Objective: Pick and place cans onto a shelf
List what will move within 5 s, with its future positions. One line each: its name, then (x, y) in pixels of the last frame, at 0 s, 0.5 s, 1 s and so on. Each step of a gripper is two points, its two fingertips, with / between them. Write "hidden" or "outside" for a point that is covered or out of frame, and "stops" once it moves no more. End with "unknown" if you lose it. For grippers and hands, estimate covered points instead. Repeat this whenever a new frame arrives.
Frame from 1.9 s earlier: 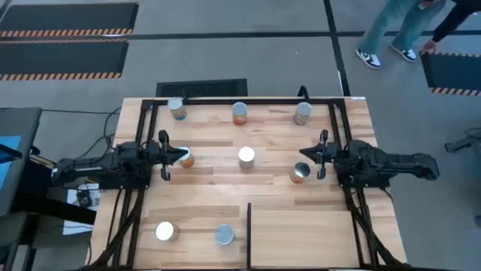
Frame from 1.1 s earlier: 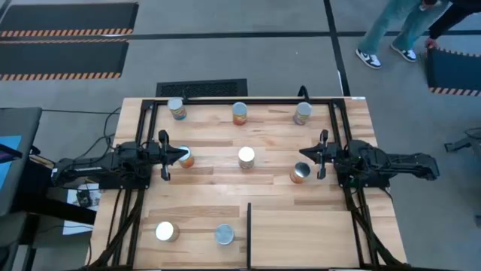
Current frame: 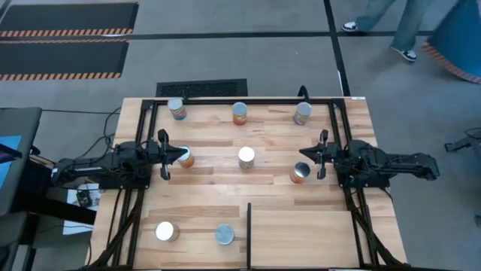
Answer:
orange-labelled can with pale lid: (185, 157) (185, 157) (185, 157) (185, 157) (185, 158) (185, 159) (192, 159) (204, 160) (243, 176) (263, 200) (268, 211)
black floor mat with striped edges: (464, 45) (424, 48) (367, 44) (310, 41) (255, 36) (200, 32) (150, 28) (104, 23) (75, 21) (49, 19) (29, 18)
robot's left gripper: (188, 151)/(188, 151) (188, 150)/(188, 150) (194, 149)/(194, 149) (187, 154)/(188, 157) (186, 151)/(188, 157) (181, 158)/(182, 164) (183, 159)/(184, 161) (200, 161)/(200, 161) (238, 177)/(238, 177) (259, 205)/(259, 205) (263, 213)/(263, 213)

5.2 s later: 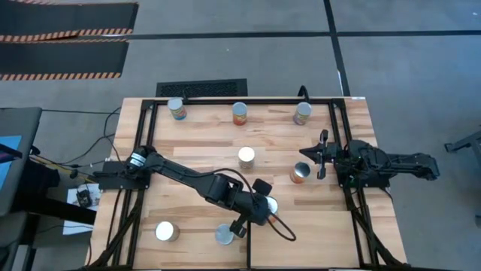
orange-labelled can with pale lid: (268, 212) (267, 214) (267, 215) (266, 216) (266, 217) (265, 218) (263, 222) stops
black floor mat with striped edges: (23, 18) (12, 20) (5, 21) (1, 18) hidden hidden hidden hidden hidden hidden hidden
robot's left gripper: (263, 214)/(263, 214) (262, 215)/(262, 215) (261, 217)/(261, 217) (260, 219)/(260, 219) (260, 218)/(260, 218) (261, 218)/(260, 219) (262, 222)/(262, 222) (264, 222)/(264, 222) (261, 214)/(261, 214) (220, 188)/(220, 188) (197, 164)/(197, 164)

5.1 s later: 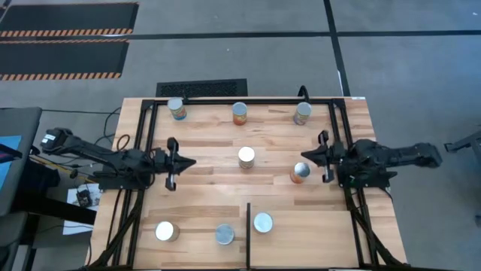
robot's right gripper: (302, 156)/(301, 155) (281, 197)/(281, 197) (263, 226)/(263, 226) (266, 223)/(266, 222) (268, 221)/(268, 220) (271, 212)/(271, 212) (278, 195)/(278, 195) (295, 176)/(295, 175) (300, 179)/(303, 171) (302, 178)/(303, 174) (299, 189)/(299, 189)

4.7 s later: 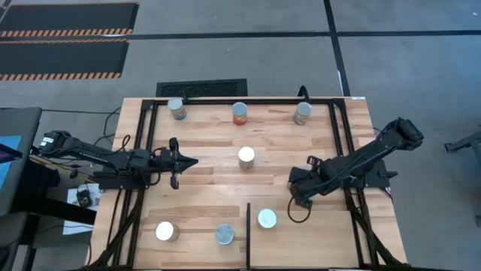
robot's right gripper: (300, 182)/(300, 181) (303, 200)/(303, 200) (290, 216)/(290, 216) (287, 216)/(288, 216) (285, 217)/(287, 215) (286, 218)/(290, 215) (296, 219)/(296, 219) (293, 200)/(294, 200) (265, 180)/(265, 180) (250, 170)/(250, 166) (244, 170)/(244, 166)

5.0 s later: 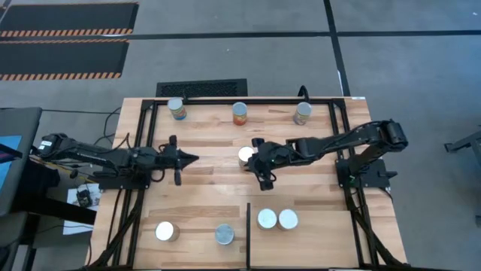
teal-labelled can: (177, 109) (177, 109) (177, 109) hidden hidden hidden (224, 123) (254, 138) (275, 154) stops
robot's left gripper: (199, 158)/(199, 158) (184, 127)/(184, 127) (178, 112)/(179, 113) (178, 104)/(181, 110) (179, 106)/(179, 107) (187, 112)/(187, 112) (217, 124)/(217, 124) (260, 138)/(260, 138) (274, 153)/(274, 153) (274, 161)/(274, 161) (276, 161)/(276, 162)
robot's right gripper: (244, 170)/(244, 166) (241, 166)/(241, 166) (249, 161)/(249, 161) (250, 165)/(250, 164) (250, 165)/(250, 164) (254, 169)/(254, 169) (270, 171)/(270, 171) (284, 176)/(284, 175) (295, 182)/(295, 182) stops

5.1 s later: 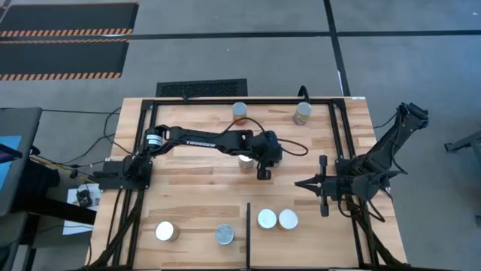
teal-labelled can: (274, 157) (274, 157) (274, 157) (274, 157) (274, 157) hidden hidden hidden hidden hidden (311, 217)
robot's left gripper: (277, 159)/(277, 162) (281, 156)/(281, 157) (249, 156)/(249, 156) (214, 157)/(214, 157) (212, 155)/(212, 155) stops
robot's right gripper: (295, 185)/(295, 184) (296, 182)/(296, 181) (287, 168)/(287, 167) (285, 157)/(285, 156) (283, 165)/(283, 156) (279, 163)/(277, 155) (278, 159)/(278, 158) (292, 178)/(292, 178) (319, 208)/(319, 208) (313, 222)/(313, 222) (307, 226)/(308, 225)

